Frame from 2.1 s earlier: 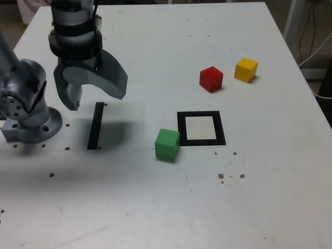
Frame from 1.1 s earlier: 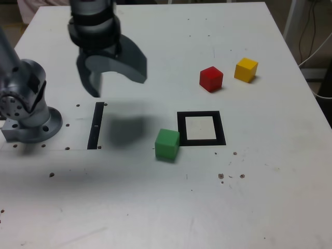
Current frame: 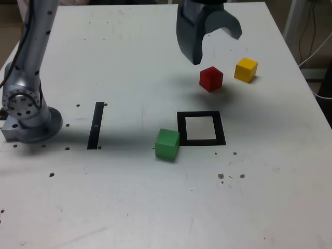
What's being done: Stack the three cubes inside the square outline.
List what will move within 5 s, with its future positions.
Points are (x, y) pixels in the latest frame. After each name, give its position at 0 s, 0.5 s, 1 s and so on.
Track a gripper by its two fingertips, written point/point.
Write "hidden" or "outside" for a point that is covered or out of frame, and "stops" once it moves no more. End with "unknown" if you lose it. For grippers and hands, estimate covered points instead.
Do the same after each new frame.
red cube: (211, 79) (211, 79) (211, 79) (211, 80) (210, 80) (209, 82) (206, 89) (203, 96) (196, 119) (199, 118) (200, 121)
gripper: (230, 51)/(194, 58) (221, 69)/(188, 75) (222, 74)/(193, 80) (219, 78)/(196, 83) (219, 80)/(201, 84) (214, 81)/(202, 84) (217, 71)/(205, 73) (210, 96)/(196, 96) (201, 121)/(187, 121) (207, 121)/(191, 121) (233, 123)/(191, 124)

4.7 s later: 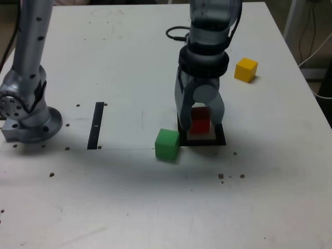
yellow cube: (246, 70) (246, 70) (246, 70) (246, 70) (246, 70) (246, 70) (247, 71) (248, 71) (247, 72) (247, 70) (245, 61)
gripper: (212, 123)/(191, 123) (232, 124)/(189, 125) (228, 93)/(183, 92) (257, 63)/(215, 64) (266, 52)/(229, 57) (262, 69)/(227, 71) (266, 69)/(234, 72) (263, 73)/(234, 75) (259, 77)/(235, 79) (256, 77)/(238, 78) (258, 65)/(238, 66)

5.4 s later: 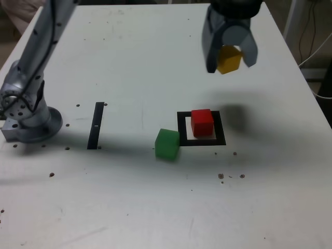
yellow cube: (229, 60) (203, 86) (193, 107) (200, 109) (203, 110) stops
gripper: (238, 68)/(215, 67) (207, 104)/(184, 102) (208, 115)/(184, 114) (215, 114)/(191, 114) (236, 116)/(190, 115) (234, 113)/(187, 112) (211, 96)/(160, 95) (183, 129)/(132, 118) (182, 149)/(135, 137) (189, 160)/(147, 149) (177, 160)/(150, 153)

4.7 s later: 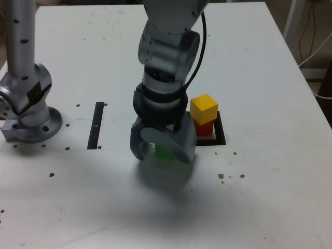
green cube: (167, 144) (165, 144) (168, 144) (148, 133) (150, 105) (186, 85) (197, 85) (202, 87) (203, 93) stops
gripper: (185, 162)/(149, 152) (176, 159)/(151, 152) (182, 155)/(161, 150) (153, 144)/(140, 141) (156, 112)/(142, 110) (207, 91)/(192, 89) (206, 93)/(192, 91) (215, 99)/(197, 95) (234, 107)/(193, 98) (239, 100)/(188, 92) (199, 71)/(146, 66)

